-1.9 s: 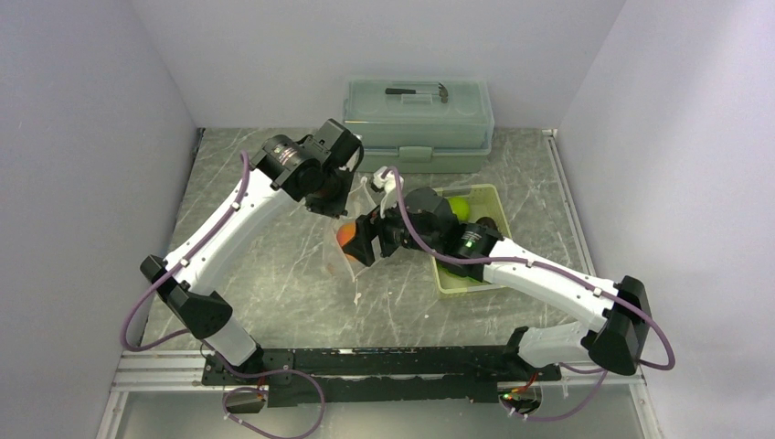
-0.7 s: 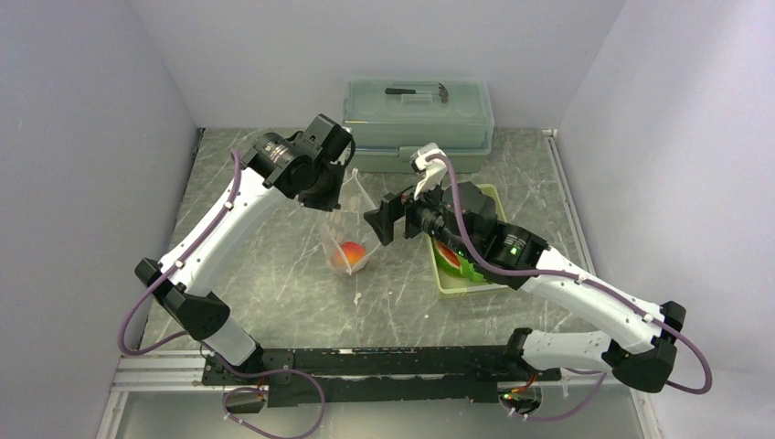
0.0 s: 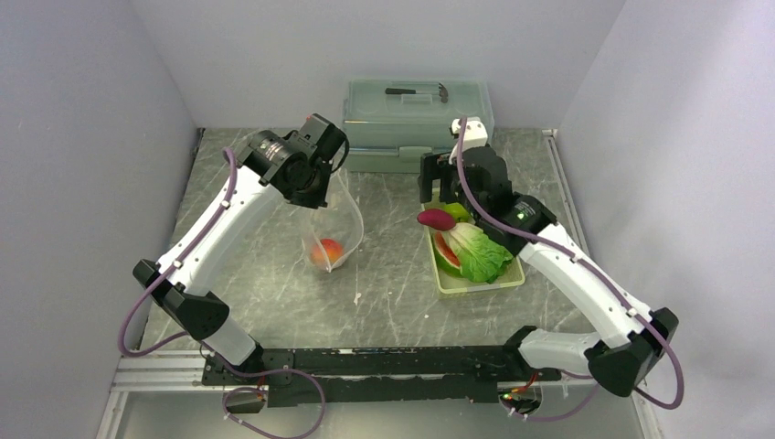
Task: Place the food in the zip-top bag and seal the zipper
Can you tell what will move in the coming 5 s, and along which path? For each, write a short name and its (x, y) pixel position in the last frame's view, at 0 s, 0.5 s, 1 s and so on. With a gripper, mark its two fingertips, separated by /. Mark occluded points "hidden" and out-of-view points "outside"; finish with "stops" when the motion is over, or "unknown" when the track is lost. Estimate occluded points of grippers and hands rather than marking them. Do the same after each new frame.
green apple: (458, 210) (458, 210) (458, 210) (458, 210) (459, 211) (455, 183) (413, 174) (373, 189) (341, 205) (335, 210) (343, 230)
robot's right gripper: (419, 179)/(456, 172) (440, 182)/(473, 184) (445, 195)/(477, 201) (444, 206)/(475, 211) (446, 207)/(473, 212) (449, 179)/(477, 186) (409, 172)/(433, 173) (363, 196)/(383, 182) (339, 215)/(357, 194) (329, 223)/(349, 203) (330, 216)/(357, 197)

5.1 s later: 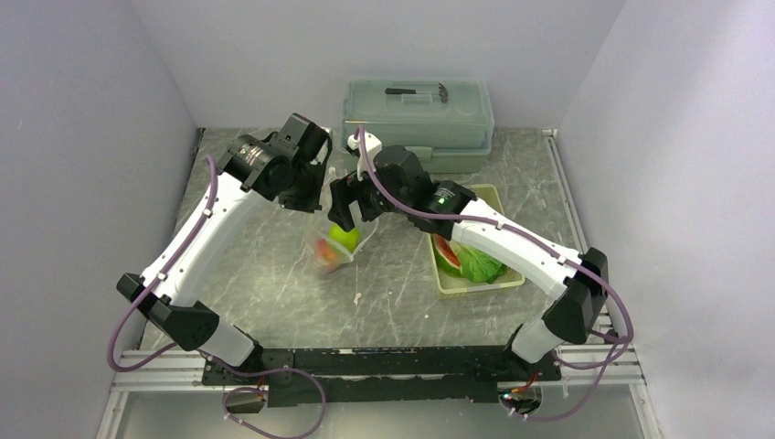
clear dotted zip-top bag: (339, 228) (336, 233) (336, 236) (334, 237) (332, 238) (335, 227) (340, 216) (331, 207) (334, 204) (338, 201) (331, 200)
orange-red peach: (327, 253) (321, 264) (323, 267) (319, 267) (316, 267) (331, 252) (350, 238) (329, 247) (337, 241) (345, 235) (332, 234)
green apple: (345, 236) (334, 233) (340, 239) (336, 240) (333, 240) (343, 224) (356, 207) (344, 216) (350, 210) (356, 204) (344, 202)
robot's left gripper: (313, 210)/(313, 210) (313, 210)/(313, 210) (312, 210)/(312, 210) (314, 209)/(314, 209) (315, 210)/(315, 210) (312, 209)/(312, 209) (306, 206)/(306, 206) (294, 197)/(299, 197) (294, 199)/(311, 201) (303, 193)/(308, 193) (300, 180)/(300, 180)
robot's right gripper: (329, 215)/(358, 196) (333, 208)/(363, 188) (350, 211)/(378, 191) (349, 216)/(376, 201) (344, 206)/(357, 200) (342, 193)/(345, 191) (351, 173)/(351, 173) (356, 166)/(356, 165) (352, 153)/(353, 153) stops

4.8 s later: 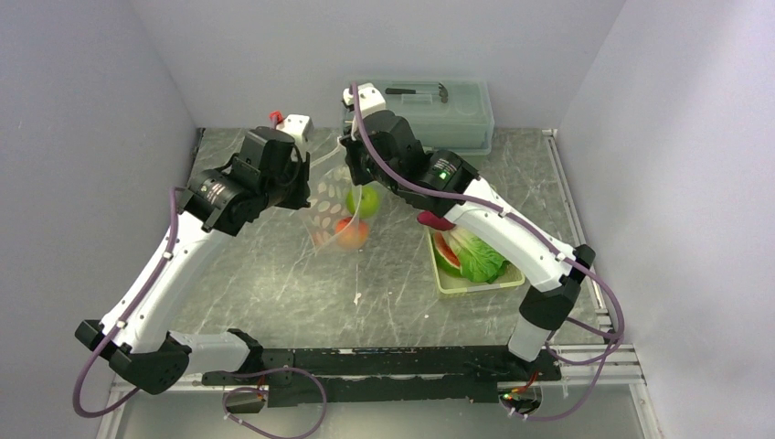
clear dotted zip-top bag: (340, 200) (309, 201) (309, 210) (302, 214) (304, 217) (301, 217) (298, 224) (295, 231) (295, 235) stops
orange-red peach: (351, 233) (290, 236) (293, 240) (286, 246) (288, 251) (284, 251) (283, 254) (280, 258) (279, 263) stops
green apple: (362, 201) (303, 205) (320, 223) (309, 225) (311, 229) (308, 228) (304, 230) (297, 234) (293, 238) (300, 238) (301, 237)
robot's left gripper: (308, 191)/(308, 191) (292, 170)/(292, 170) (293, 177)/(293, 177) (285, 179)/(285, 179) (287, 184)/(287, 184) (286, 185)/(286, 185) (282, 185)/(282, 185) (266, 186)/(266, 186) (268, 197)/(268, 197) (281, 199)/(281, 199) (285, 203)/(285, 203)
robot's right gripper: (349, 158)/(350, 158) (342, 151)/(342, 151) (344, 171)/(344, 171) (338, 188)/(349, 184) (334, 203)/(356, 198) (330, 207)/(349, 205) (332, 216)/(340, 216) (331, 224)/(331, 224) (345, 229)/(346, 229) (351, 226)/(359, 226) (356, 210)/(381, 207)

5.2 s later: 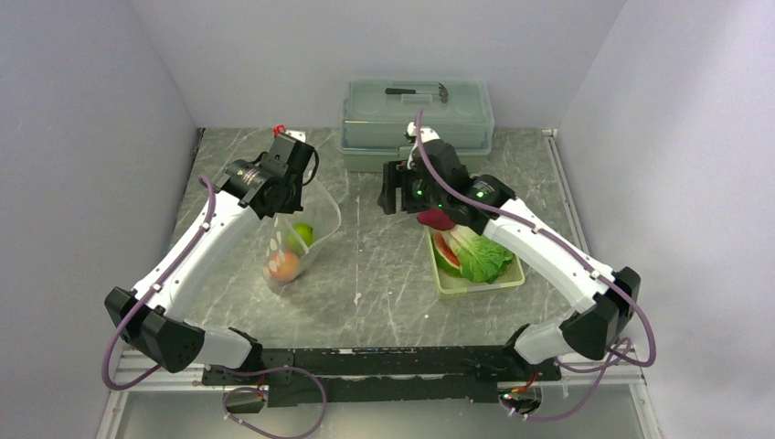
green and white cabbage: (476, 251) (476, 251) (476, 251) (477, 251) (478, 251) (478, 252) (476, 254) (483, 239) (484, 224) (462, 204) (426, 177)
robot's right gripper: (380, 200)/(409, 196) (432, 215)/(470, 207) (453, 232)/(490, 224) (462, 237)/(497, 229) (457, 247)/(490, 236) (455, 249)/(485, 240) (466, 249)/(472, 247) (474, 231)/(483, 230) (476, 217)/(488, 216) (456, 197)/(467, 196) (424, 167)/(432, 168)

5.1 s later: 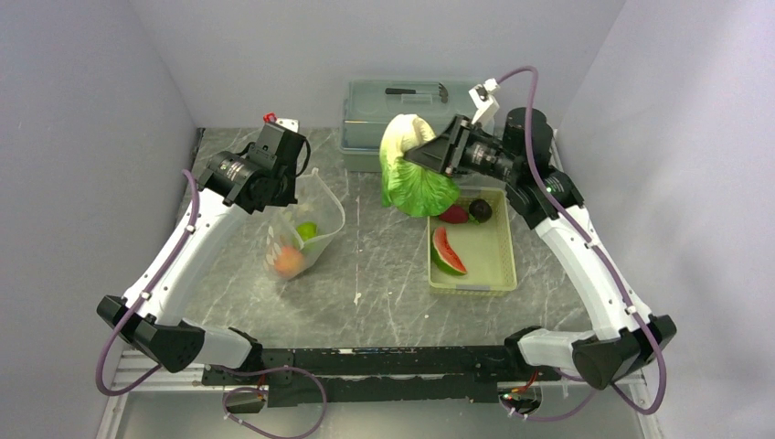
clear dotted zip-top bag: (304, 227) (304, 227) (307, 228) (305, 230) (299, 232) (281, 242) (280, 248) (284, 254) (285, 258) (271, 254) (283, 238)
orange-red peach: (288, 261) (289, 260) (293, 261) (291, 262) (283, 264) (264, 272) (262, 277) (266, 282) (269, 284) (257, 268) (269, 237)
green apple: (308, 235) (308, 234) (311, 235) (307, 238) (298, 244) (287, 254) (288, 263) (293, 272) (297, 278) (287, 272) hidden
green and white cabbage: (415, 169) (363, 178) (341, 183) (327, 192) (320, 199) (318, 218) (316, 237) (314, 252) (311, 265) (303, 258) (304, 238)
robot's left gripper: (280, 196)/(280, 196) (282, 196)/(282, 196) (286, 196)/(286, 196) (288, 201)/(288, 201) (291, 205)/(291, 205) (291, 206)/(291, 206) (289, 211)/(289, 211) (283, 211)/(283, 211) (287, 208)/(287, 208) (286, 214)/(286, 214) (289, 219)/(289, 219)
robot's right gripper: (406, 155)/(413, 157) (351, 165)/(359, 167) (327, 171)/(337, 173) (312, 183)/(322, 186) (309, 187)/(320, 190) (308, 216)/(318, 220) (302, 234)/(313, 235) (299, 254)/(309, 251) (296, 261)/(305, 256) (286, 250)/(295, 249) (288, 228)/(298, 231)

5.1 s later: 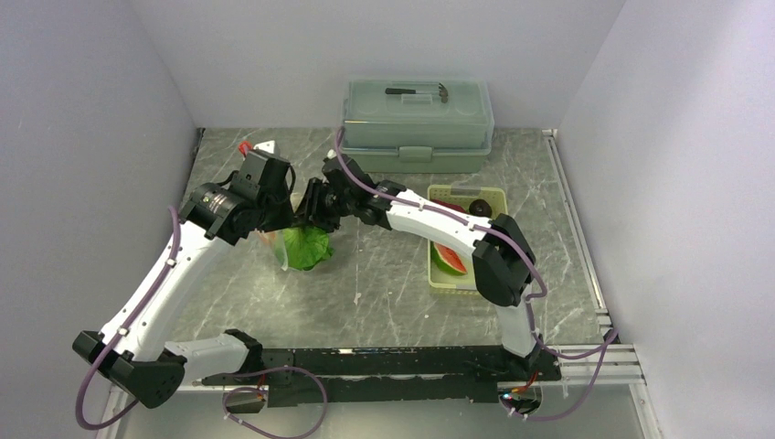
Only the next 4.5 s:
clear dotted zip-top bag: (285, 235) (306, 213) (319, 195) (328, 183) (335, 181) (345, 191) (334, 225) (334, 229) stops
orange-red peach: (271, 232) hidden hidden hidden hidden hidden (316, 281) (317, 265) (306, 269) (316, 267)
green and white cabbage: (304, 235) (317, 214) (331, 196) (340, 183) (345, 180) (350, 192) (331, 228) (326, 232) (318, 237) (325, 234)
robot's left gripper: (290, 219)/(290, 219) (307, 216)/(307, 216) (316, 207)/(316, 207) (319, 191)/(319, 191) (320, 197)/(320, 197) (315, 198)/(315, 198) (313, 202)/(313, 202) stops
robot's right gripper: (291, 224)/(301, 228) (311, 199)/(321, 205) (326, 184)/(336, 190) (335, 167)/(346, 172) (336, 177)/(355, 184) (336, 184)/(361, 187) (339, 175)/(369, 173) (346, 190)/(374, 183) (367, 217)/(385, 212) (354, 227)/(367, 226)

